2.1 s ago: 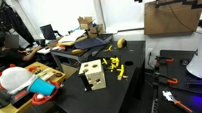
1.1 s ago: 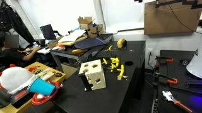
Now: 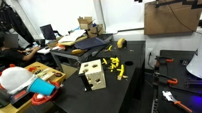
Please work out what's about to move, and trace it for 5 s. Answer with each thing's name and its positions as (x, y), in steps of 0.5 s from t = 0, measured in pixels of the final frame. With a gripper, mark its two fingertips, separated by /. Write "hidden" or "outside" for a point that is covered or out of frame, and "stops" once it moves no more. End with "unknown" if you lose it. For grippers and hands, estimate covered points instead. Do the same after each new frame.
gripper: (140, 3)/(136, 1) (139, 8)/(136, 8) (138, 20)/(132, 21) (133, 34)/(125, 37) (126, 44)/(116, 47) (115, 49)/(105, 53) (109, 50)/(100, 53) (109, 55)/(101, 59) (110, 58)/(102, 62) stops

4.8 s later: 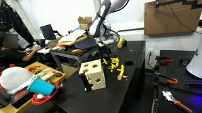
gripper: (110, 59)/(102, 62) (108, 60)/(101, 63) (107, 60)/(101, 64) (107, 60)/(101, 63) (104, 61)/(101, 64) (103, 61)/(103, 62) (103, 59)/(103, 59) (106, 58)/(102, 61) (106, 57)/(100, 62) (104, 58)/(98, 63) (104, 60)/(99, 63)

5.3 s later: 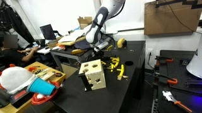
yellow T-handle hex key: (102, 63) (102, 63) (102, 63) (102, 63) (102, 63) (102, 63) (103, 62) (103, 60) (104, 56) (104, 44) (102, 33)
gripper: (103, 61)/(100, 62) (103, 59)/(101, 61) (108, 55)/(102, 59) (108, 57)/(102, 62) (107, 59)/(100, 63) (107, 60)/(100, 64) (105, 62)/(102, 63) (104, 62)/(102, 63) (105, 54)/(104, 55) (109, 36)/(108, 37) (105, 27)/(104, 28)

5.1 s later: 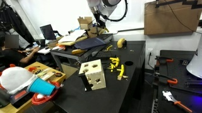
yellow T-handle hex key: (102, 32) (99, 37) (103, 43) (104, 48) (102, 51) (100, 55) (100, 60) (96, 64) (94, 68) stops
gripper: (104, 27)/(103, 28) (98, 31)/(97, 33) (101, 36)/(101, 38) (103, 44)/(103, 46) (99, 45)/(98, 47) (97, 48)/(97, 50) (97, 53)/(97, 55) (95, 56)/(94, 58) (92, 56)/(92, 65) (96, 49)/(96, 61) (102, 42)/(102, 50)

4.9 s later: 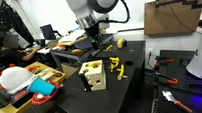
gripper: (101, 43)/(100, 52) (105, 42)/(105, 48) (104, 45)/(106, 51) (101, 49)/(104, 56) (96, 53)/(97, 60) (94, 52)/(93, 58) (94, 51)/(93, 58) (94, 51)/(93, 58) (94, 51)/(93, 58) (95, 52)/(94, 59) (94, 54)/(92, 61)

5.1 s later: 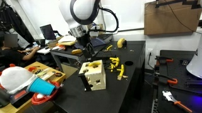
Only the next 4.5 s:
yellow T-handle hex key: (94, 68) (94, 68) (94, 68) (94, 68) (94, 68) (95, 68) (95, 69) (95, 70) (95, 67) (94, 63)
gripper: (93, 54)/(92, 62) (93, 61)/(90, 67) (93, 61)/(89, 67) (92, 60)/(88, 66) (95, 63)/(91, 69) (96, 64)/(93, 69) (96, 66)/(95, 68) (96, 66)/(95, 67) (97, 65)/(96, 66) (94, 59)/(93, 60)

